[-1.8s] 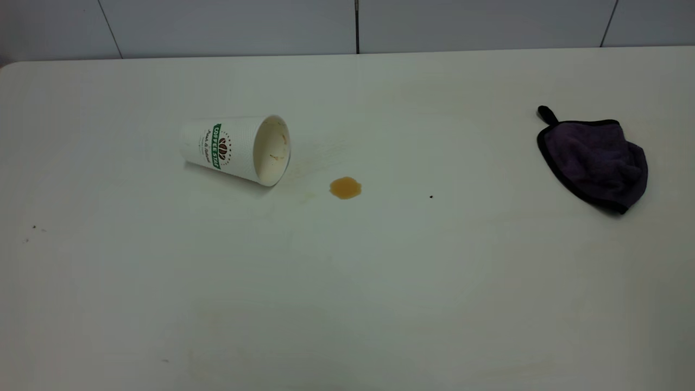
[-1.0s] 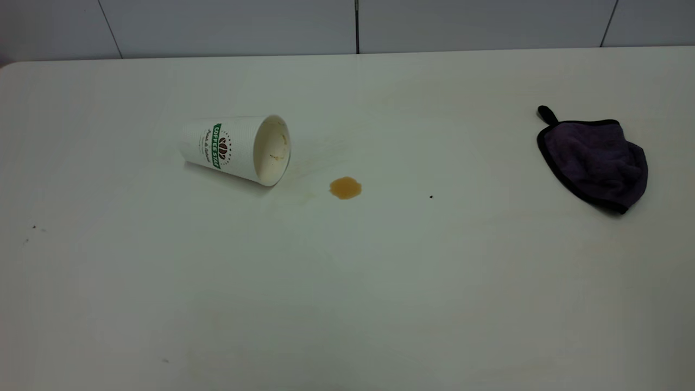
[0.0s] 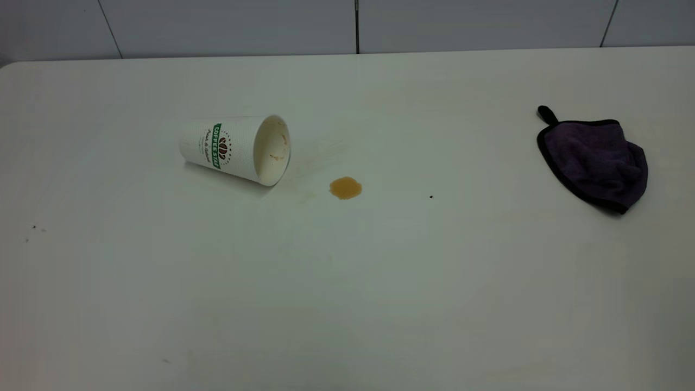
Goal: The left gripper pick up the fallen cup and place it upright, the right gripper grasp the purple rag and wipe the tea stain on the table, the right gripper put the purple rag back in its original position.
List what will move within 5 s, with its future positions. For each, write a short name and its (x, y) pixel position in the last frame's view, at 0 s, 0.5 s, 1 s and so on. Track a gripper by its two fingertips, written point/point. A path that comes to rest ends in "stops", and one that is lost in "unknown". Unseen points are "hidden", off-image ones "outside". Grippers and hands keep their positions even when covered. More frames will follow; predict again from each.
white paper cup: (237, 149) (237, 149) (237, 149) (237, 149) (237, 149) (237, 149) (223, 154) (233, 122) (278, 75) (272, 104) (270, 116)
robot's left gripper: outside outside outside outside (217, 48)/(269, 89) (242, 98)/(279, 140) (205, 107)/(236, 140) (219, 89)/(219, 89) (254, 36)/(254, 36) (242, 76)/(243, 76) (240, 95)/(256, 96)

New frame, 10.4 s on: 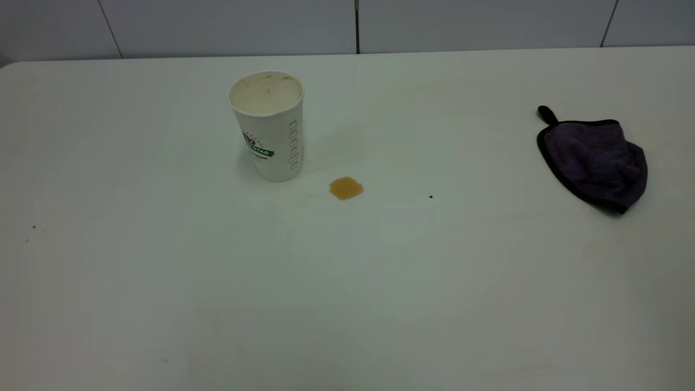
purple rag: (595, 162) (595, 162) (595, 162) (595, 162) (597, 162) (598, 163) (549, 170) (430, 202) (386, 211) (361, 208) (343, 192)
robot's right gripper: outside outside (687, 93)/outside (602, 152)/(659, 145) (577, 166)/(625, 157) (595, 176)/(622, 172) (546, 180)/(551, 178) (429, 211)/(434, 209) (381, 207)/(387, 206) (350, 212)/(355, 211) (333, 192)/(338, 192)

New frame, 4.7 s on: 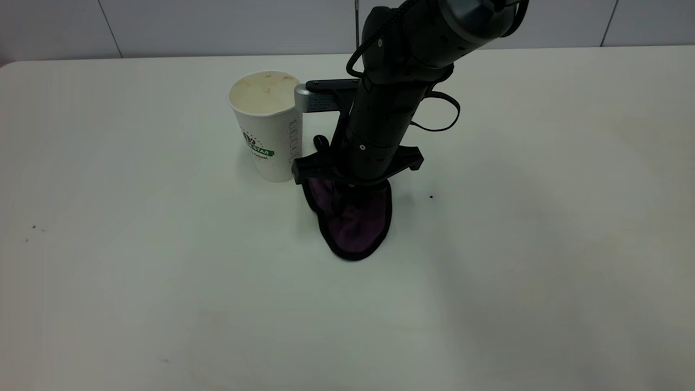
purple rag: (349, 205) (352, 179) (385, 154) (355, 171) (328, 186) (343, 164) (454, 142) (509, 147) (563, 152) (581, 154) (581, 154)
robot's right gripper: (340, 207)/(346, 206) (341, 178)/(346, 178) (399, 150)/(404, 150) (349, 169)/(355, 169) (315, 185)/(321, 185) (330, 160)/(337, 161) (470, 147)/(476, 147) (586, 156)/(596, 155) (609, 77)/(665, 71) outside outside

